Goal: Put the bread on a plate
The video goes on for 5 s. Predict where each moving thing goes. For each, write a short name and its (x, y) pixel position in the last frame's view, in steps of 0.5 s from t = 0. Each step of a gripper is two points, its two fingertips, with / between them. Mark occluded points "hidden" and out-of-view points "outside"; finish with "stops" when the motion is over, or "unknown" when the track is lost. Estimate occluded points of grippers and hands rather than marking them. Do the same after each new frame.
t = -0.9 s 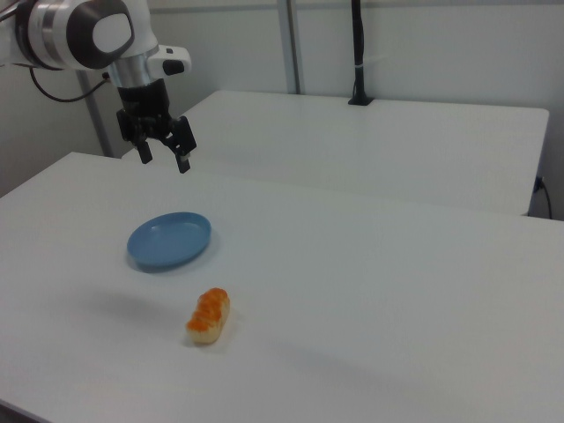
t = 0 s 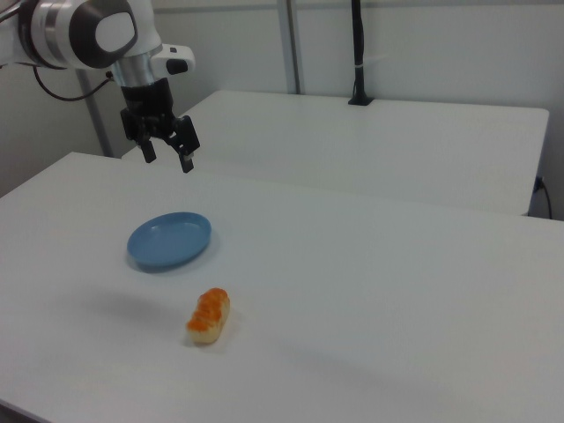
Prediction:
gripper: (190, 171)/(156, 162) (190, 171)/(156, 162) (190, 171)/(156, 162) (190, 171)/(155, 162) (190, 172)/(154, 164) (202, 195)/(164, 188) (204, 234)/(165, 230) (212, 264)/(172, 261) (221, 291)/(182, 289) (227, 305)/(188, 305) (227, 318)/(192, 318)

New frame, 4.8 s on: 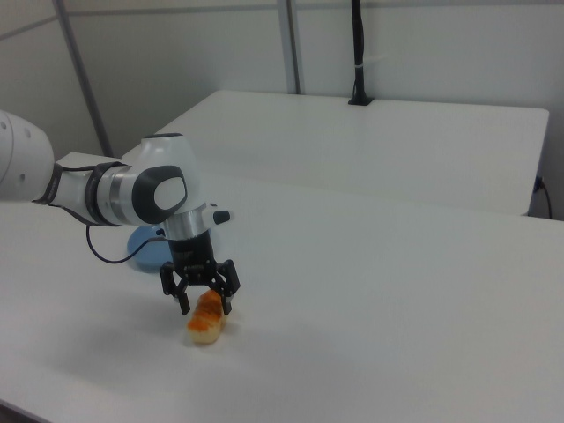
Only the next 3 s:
orange-topped bread roll: (208, 315) (214, 289) (214, 264) (191, 244) (170, 226) (174, 233) (175, 237)
gripper: (229, 313)/(190, 313) (220, 321)/(201, 321) (231, 252)/(212, 251) (200, 218)/(184, 216) (182, 228)/(165, 226) (188, 229)/(159, 223) (197, 182)/(166, 175)

